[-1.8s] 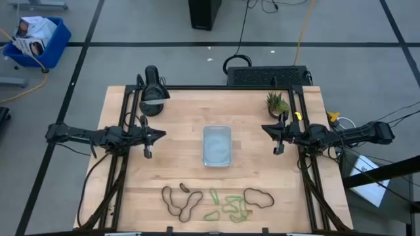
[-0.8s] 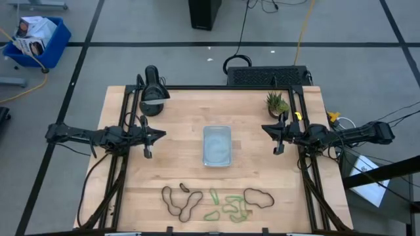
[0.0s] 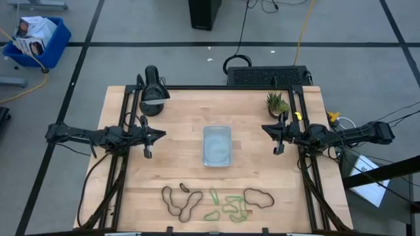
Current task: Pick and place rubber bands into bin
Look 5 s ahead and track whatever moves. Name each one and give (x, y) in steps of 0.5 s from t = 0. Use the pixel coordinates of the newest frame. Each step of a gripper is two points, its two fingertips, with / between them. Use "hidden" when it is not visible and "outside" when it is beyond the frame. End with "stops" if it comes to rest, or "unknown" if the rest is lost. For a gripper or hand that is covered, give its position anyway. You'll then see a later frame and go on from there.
robot's left gripper: (166, 132)/(166, 134) (166, 132)/(166, 134) (166, 132)/(166, 134) (166, 132)/(166, 134) (166, 132)/(166, 133) (165, 130)/(165, 132) (161, 126)/(161, 128) (157, 121)/(157, 123) stops
robot's right gripper: (261, 128)/(261, 128) (261, 128)/(261, 128) (261, 128)/(261, 128) (261, 128)/(261, 128) (262, 127)/(262, 127) (261, 128)/(261, 128) (253, 149)/(253, 147) (253, 174)/(253, 169) (258, 193)/(257, 184) (259, 196)/(258, 187) (259, 190)/(259, 187)

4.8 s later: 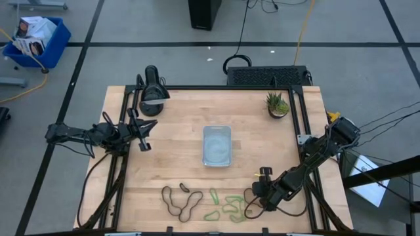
large black rubber band: (259, 198) (258, 192) (254, 173) (258, 163) (249, 157) (231, 151) (222, 149) (219, 148) stops
robot's left gripper: (157, 120)/(158, 122) (157, 120)/(158, 122) (157, 119)/(158, 121) (157, 118)/(157, 120) (157, 118)/(157, 119) (157, 118)/(157, 119) (157, 117)/(157, 119) (157, 117)/(157, 118) (157, 117)/(157, 118) (157, 116)/(158, 118) (166, 130)/(166, 131)
robot's right gripper: (260, 194)/(259, 186) (257, 186)/(257, 186) (253, 169)/(253, 169) (257, 156)/(257, 155) (247, 145)/(247, 145) (224, 140)/(224, 140) (219, 138)/(219, 138) (219, 140)/(219, 140) (218, 142)/(218, 136) (229, 136)/(229, 135) (248, 135)/(248, 135)

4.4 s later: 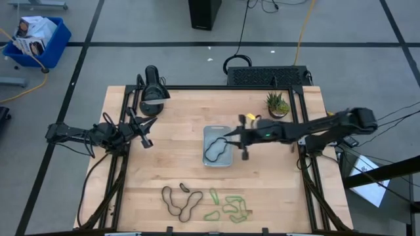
small black rubber band: (184, 188) (184, 188) (184, 188) (184, 188) (184, 188) hidden hidden (180, 174) (177, 163) (173, 150) (170, 142)
robot's left gripper: (156, 117)/(157, 118) (162, 123)/(163, 125) (169, 146)/(169, 146) (186, 164)/(186, 164) (185, 180)/(184, 184) (187, 184)/(182, 196) (185, 186)/(183, 191) (181, 177)/(181, 178) (171, 157)/(171, 157) (167, 150)/(167, 150) (177, 141)/(177, 141)
robot's right gripper: (224, 139)/(224, 135) (246, 135)/(246, 135) (249, 136)/(249, 136) stops

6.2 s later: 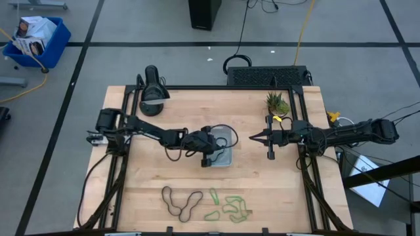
robot's left gripper: (220, 147)/(220, 148) (220, 144)/(220, 153) (214, 147)/(213, 158) (193, 164)/(193, 164) (192, 169)/(192, 169) (182, 162)/(182, 162) (171, 153)/(171, 153) (170, 146)/(170, 146) stops
robot's right gripper: (249, 137)/(249, 137) (249, 137)/(249, 137) (249, 136)/(249, 136) (249, 136)/(249, 136) (249, 136)/(249, 136) (251, 135)/(251, 135) (250, 136)/(250, 136) (251, 151)/(251, 151) (239, 182)/(238, 179) (231, 205)/(228, 193) (237, 205)/(235, 196)

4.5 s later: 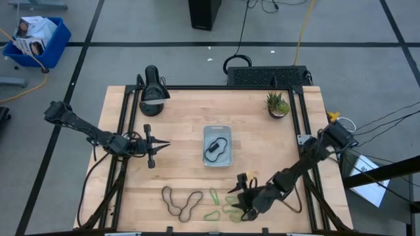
green rubber band: (233, 199) (233, 199) (232, 198) (232, 185) (243, 164) (254, 150) (251, 149) (229, 150) (216, 149) stops
robot's right gripper: (231, 205)/(228, 193) (237, 205)/(235, 196) (235, 198)/(234, 197) (230, 183)/(230, 183) (249, 155)/(249, 155) (259, 147)/(259, 146) (256, 147)/(256, 147) (227, 148)/(227, 148) (219, 150)/(219, 145) (220, 148)/(222, 140) (235, 144)/(235, 143)

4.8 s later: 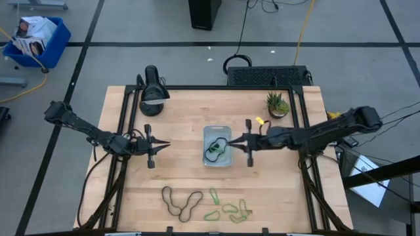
long black rubber band: (190, 206) (190, 206) (190, 206) (190, 206) (190, 206) (190, 206) (190, 206) (190, 206) (187, 196) (176, 171) (165, 159)
robot's left gripper: (170, 143)/(170, 145) (170, 143)/(170, 145) (170, 144)/(171, 146) (169, 157)/(169, 157) (184, 167)/(184, 168) (191, 185)/(190, 197) (193, 186)/(193, 199) (193, 188)/(193, 194) (196, 191)/(196, 192) (179, 164)/(179, 164) (166, 158)/(166, 158)
robot's right gripper: (227, 143)/(227, 143) (247, 142)/(247, 142) stops

